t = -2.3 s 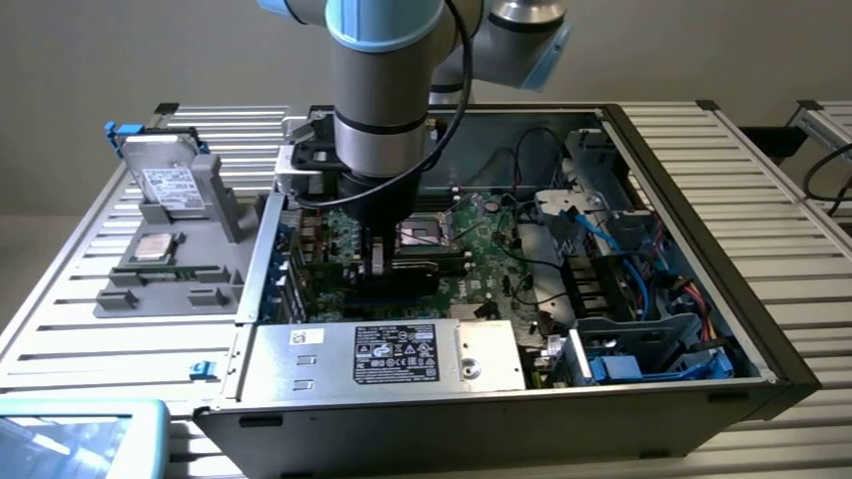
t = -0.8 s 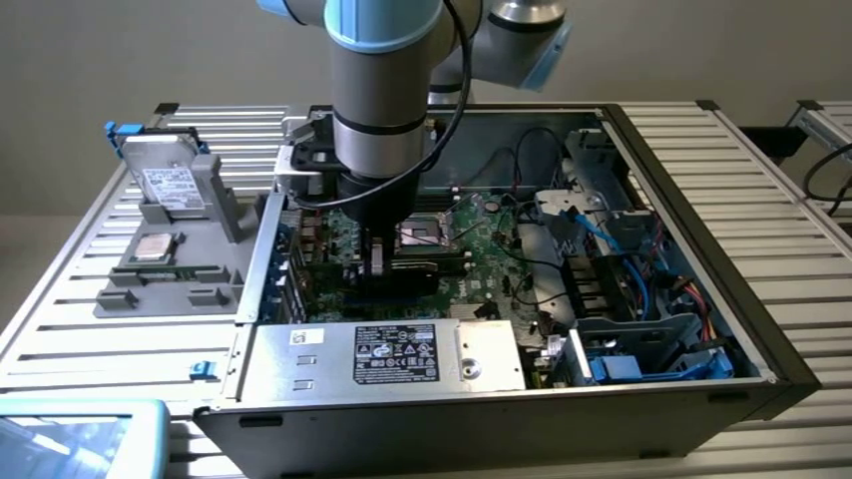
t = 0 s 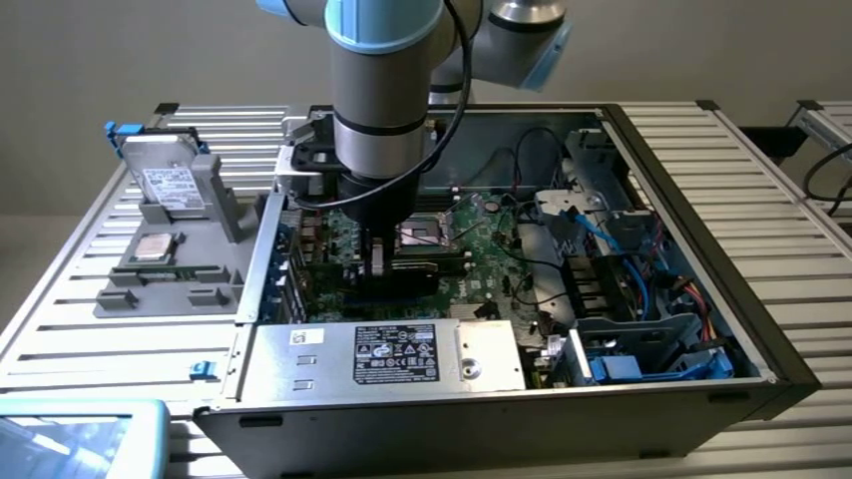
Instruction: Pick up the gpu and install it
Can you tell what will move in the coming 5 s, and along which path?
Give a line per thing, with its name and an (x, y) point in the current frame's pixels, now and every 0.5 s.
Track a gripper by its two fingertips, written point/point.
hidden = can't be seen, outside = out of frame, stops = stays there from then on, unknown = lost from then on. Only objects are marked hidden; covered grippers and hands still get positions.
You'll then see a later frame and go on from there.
gripper: (377, 278)/(377, 291) (377, 278)/(377, 291) (377, 278)/(377, 291) (377, 276)/(377, 293) (377, 271)/(377, 292) (377, 260)/(377, 281) (377, 252)/(377, 273) (375, 240)/(374, 261) stops

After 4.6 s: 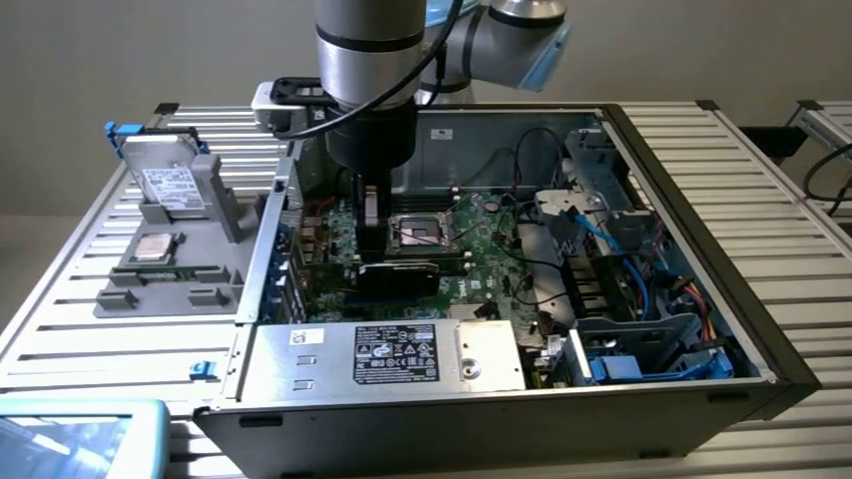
gripper: (373, 237)/(373, 258) (373, 238)/(374, 257) (373, 245)/(374, 251) (364, 249)/(364, 250) (362, 250)/(362, 251) (362, 252)/(362, 253) (362, 258)/(362, 259) (358, 258)/(358, 259) stops

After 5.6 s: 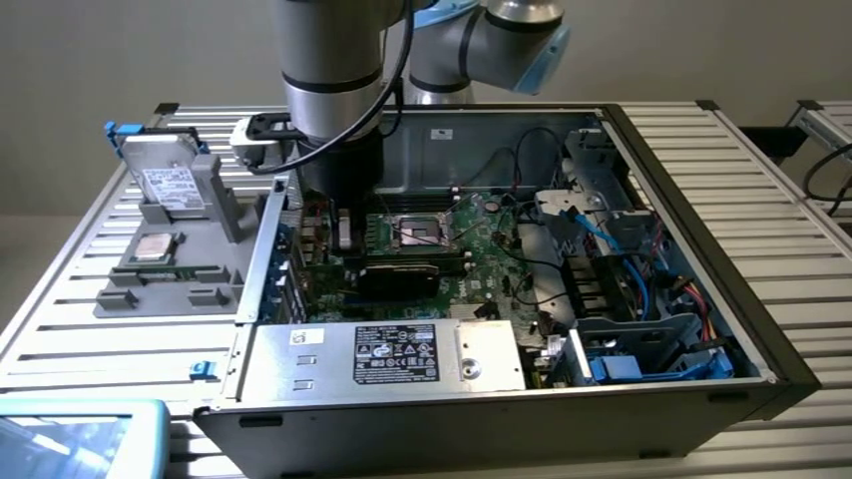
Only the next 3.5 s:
gripper: (356, 263)/(356, 264) (368, 258)/(368, 259) (386, 257)/(386, 258) (387, 260)/(387, 261) (387, 262)/(387, 264) (385, 256)/(385, 258) (381, 246)/(381, 247) (377, 244)/(377, 245)

